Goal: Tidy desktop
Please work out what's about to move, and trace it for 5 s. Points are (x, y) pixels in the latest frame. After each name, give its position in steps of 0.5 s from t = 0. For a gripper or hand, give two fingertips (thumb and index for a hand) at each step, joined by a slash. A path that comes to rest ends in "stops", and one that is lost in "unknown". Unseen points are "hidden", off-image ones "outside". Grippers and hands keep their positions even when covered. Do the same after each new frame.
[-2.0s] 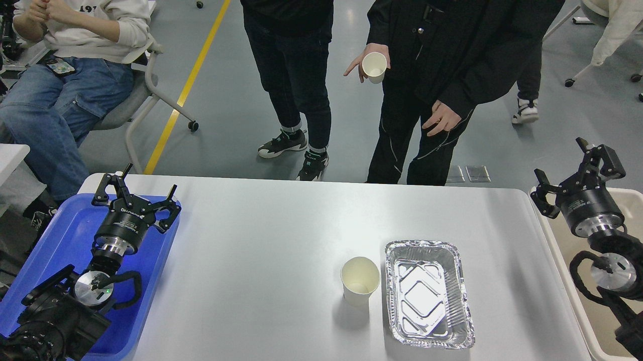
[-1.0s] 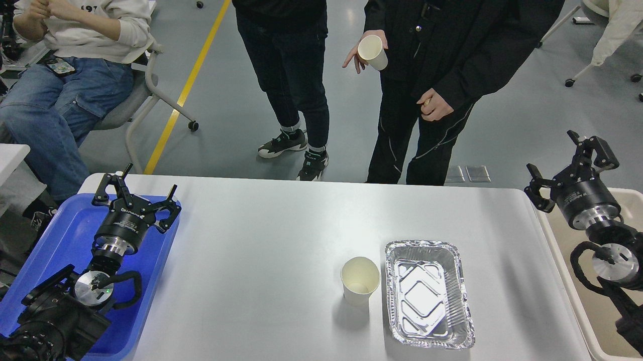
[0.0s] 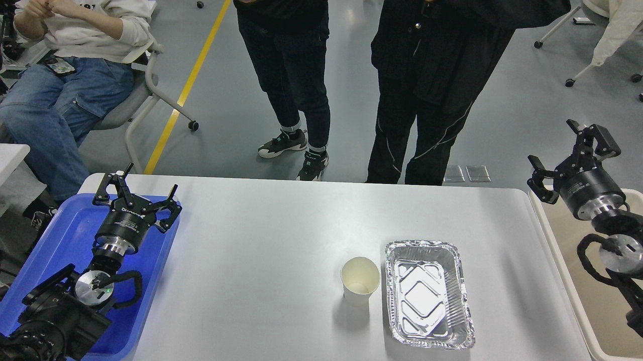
standing person's left hand: outside (394, 2)/(386, 9) outside outside outside outside (406, 0)/(400, 4) (404, 2)/(394, 10) outside outside (398, 0)/(391, 6)
seated person's right hand: (54, 0)/(49, 6) (52, 0)/(47, 6) (50, 0)/(45, 6) (46, 1)/(41, 8) (44, 1)/(37, 6) (42, 5)/(35, 11) (47, 6)/(41, 11) (45, 2)/(39, 8) stops
robot's right gripper: (579, 121)/(541, 152) (572, 100)/(544, 137) (532, 93)/(522, 130) (488, 118)/(496, 146) (473, 151)/(495, 167) (391, 219)/(418, 215) (364, 262)/(392, 247) (360, 270)/(389, 255) (352, 267)/(379, 254) (363, 262)/(363, 262) (365, 262)/(365, 262)

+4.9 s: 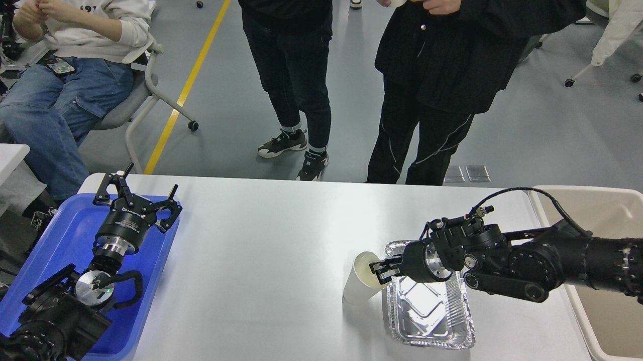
white paper cup: (364, 277) (378, 247) (399, 201) (420, 167) (435, 165) (470, 162) (529, 155) (605, 146) (626, 171) (638, 208) (637, 241)
white paper cup: (399, 1) hidden hidden hidden hidden (447, 6) (446, 6) (445, 6) (440, 9) (437, 14) (440, 20)
standing person's left hand: (394, 0)/(387, 6) (416, 2)/(409, 9) (421, 4)/(415, 15) (421, 5)/(416, 18) (427, 6)/(426, 22) (439, 8)/(436, 27) (443, 11)/(441, 33) (444, 12)/(442, 35) (436, 12)/(434, 28) (429, 12)/(428, 26) (428, 15)/(432, 32)
standing person's right hand: (424, 0)/(423, 7) (421, 2)/(411, 13) (425, 3)/(419, 15) (425, 1)/(422, 13) (429, 3)/(425, 13) (444, 6)/(431, 15) (452, 6)/(434, 16) (453, 6)/(434, 17) (448, 15)/(429, 28) (445, 24)/(427, 37) (449, 29)/(432, 44)
robot's right gripper: (364, 262)/(364, 262) (380, 230)/(380, 230) (404, 175)/(404, 175) (419, 148)/(419, 148) (434, 147)/(434, 147) (469, 143)/(469, 143) (541, 139)/(541, 139) (625, 137)/(625, 137) outside outside outside

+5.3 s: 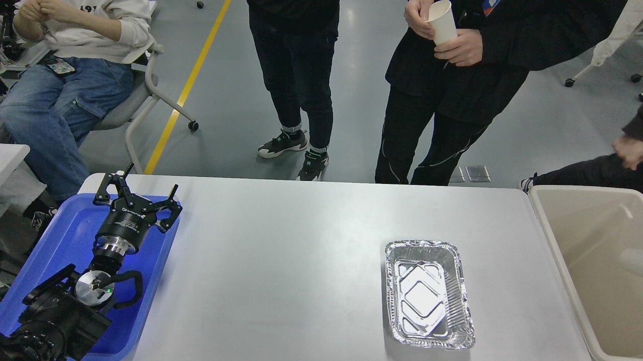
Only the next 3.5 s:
white paper cup: (442, 23) (440, 15) (434, 28) (466, 41) (504, 54) (513, 55) (504, 55) (504, 69)
standing person's left hand: (427, 16)/(434, 36) (430, 19)/(441, 44) (422, 28)/(433, 50) (452, 44)/(464, 63) (490, 61)/(500, 81) (501, 63)/(506, 87) (493, 62)/(498, 85) (495, 65)/(497, 91)
standing person's right hand: (452, 32)/(435, 48) (449, 25)/(436, 44) (445, 39)/(436, 57) (476, 54)/(467, 67) (516, 62)/(502, 77) (527, 52)/(507, 76) (518, 50)/(500, 76) (531, 68)/(520, 89)
robot's right gripper: outside outside outside outside outside outside (635, 153)/(599, 185) (566, 148)/(532, 177)

